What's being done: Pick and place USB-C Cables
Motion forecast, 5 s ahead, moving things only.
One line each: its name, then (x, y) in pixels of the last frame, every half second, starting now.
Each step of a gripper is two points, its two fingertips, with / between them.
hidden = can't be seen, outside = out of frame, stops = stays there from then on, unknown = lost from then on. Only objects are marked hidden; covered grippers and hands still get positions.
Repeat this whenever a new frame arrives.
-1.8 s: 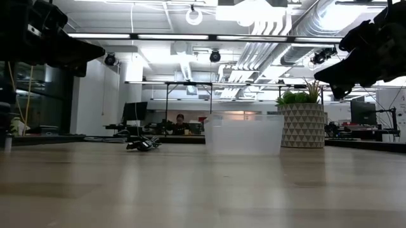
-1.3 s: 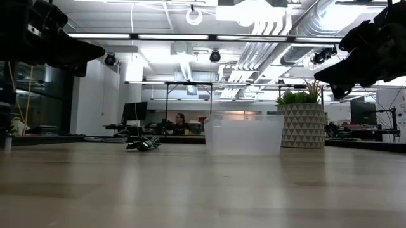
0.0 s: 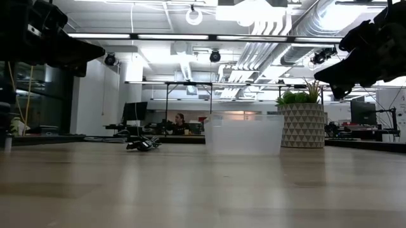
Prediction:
robot's right gripper: (315, 78)/(315, 78) (315, 78)/(315, 78) (319, 8)/(319, 8) outside/(319, 13) outside outside outside outside outside outside outside

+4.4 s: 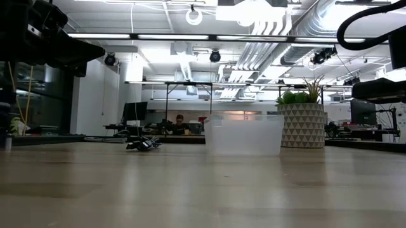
white coiled cable with red tie: hidden hidden (398, 16) (326, 10) (238, 4) (237, 15) (235, 12) (235, 59) (236, 101) (237, 124) (238, 126)
translucent plastic container: (244, 135) (244, 135) (244, 135) (244, 135) (244, 135) (244, 135) (244, 135) (244, 135) (244, 135) (247, 135) (252, 135)
robot's right gripper: outside outside (404, 13)/(398, 16) outside outside (234, 3)/(233, 5) (232, 0)/(232, 2) (213, 41)/(214, 42) (232, 115)/(233, 115) (234, 129)/(235, 128) (239, 132)/(238, 131)

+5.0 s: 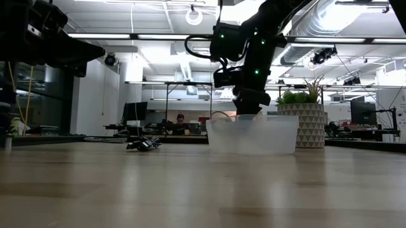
robot's left gripper: (104, 51)/(104, 51) (104, 51)/(104, 51) (104, 51)/(104, 51) (104, 51)/(104, 51) (104, 51)/(104, 51) (104, 51)/(104, 51) (104, 50)/(104, 50) (104, 49)/(104, 49) (104, 44)/(104, 44) (106, 29)/(101, 21) (128, 45)/(127, 31)
robot's right gripper: (239, 132)/(238, 131) (239, 132)/(238, 130) (244, 134)/(242, 130) (248, 116)/(246, 113) (285, 82)/(279, 88) outside/(274, 5) outside/(276, 1) outside/(275, 9) outside/(275, 13) (280, 4)/(273, 17) (280, 4)/(273, 17)

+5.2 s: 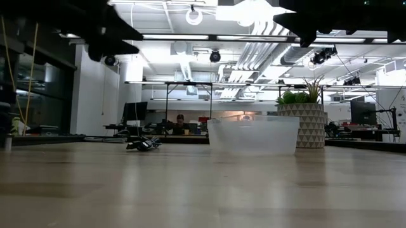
black coiled cable: (143, 144) (143, 144) (143, 144) (143, 144) (143, 144) (144, 139) (150, 114) (155, 90) (158, 66) (150, 46) (142, 25)
robot's left gripper: (139, 49)/(144, 40) (160, 58)/(168, 48) (158, 95)/(170, 88) (147, 126)/(158, 127) (148, 140)/(161, 142) (145, 148)/(158, 150) (152, 146)/(153, 146) (147, 140)/(148, 140) (173, 46)/(174, 45) (159, 7)/(159, 6) (148, 8)/(148, 7)

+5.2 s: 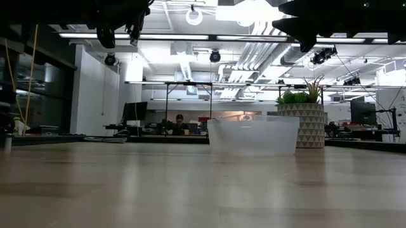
white coiled cable with red tie: (241, 133) (241, 133) (241, 133) (241, 133) (240, 133) (228, 135) (210, 135) (202, 134) stops
black coiled cable: (138, 17) (184, 32) (227, 54) (253, 97) (249, 110) (226, 123) (205, 133) (199, 136) (199, 138) stops
translucent plastic container: (254, 135) (254, 135) (254, 135) (254, 135) (253, 135) (239, 135) (219, 134) (209, 134) stops
robot's left gripper: (148, 8)/(148, 7) (162, 10)/(162, 10) (239, 49)/(239, 49) (256, 98)/(256, 98) (254, 109)/(254, 109) (245, 119)/(245, 119) (215, 137)/(215, 137) (210, 139)/(212, 140) (208, 136)/(213, 139) (208, 109)/(214, 109) (197, 71)/(204, 71)
robot's right gripper: (279, 10)/(273, 23) (279, 9)/(272, 22) outside outside outside outside outside outside outside outside outside/(276, 6)

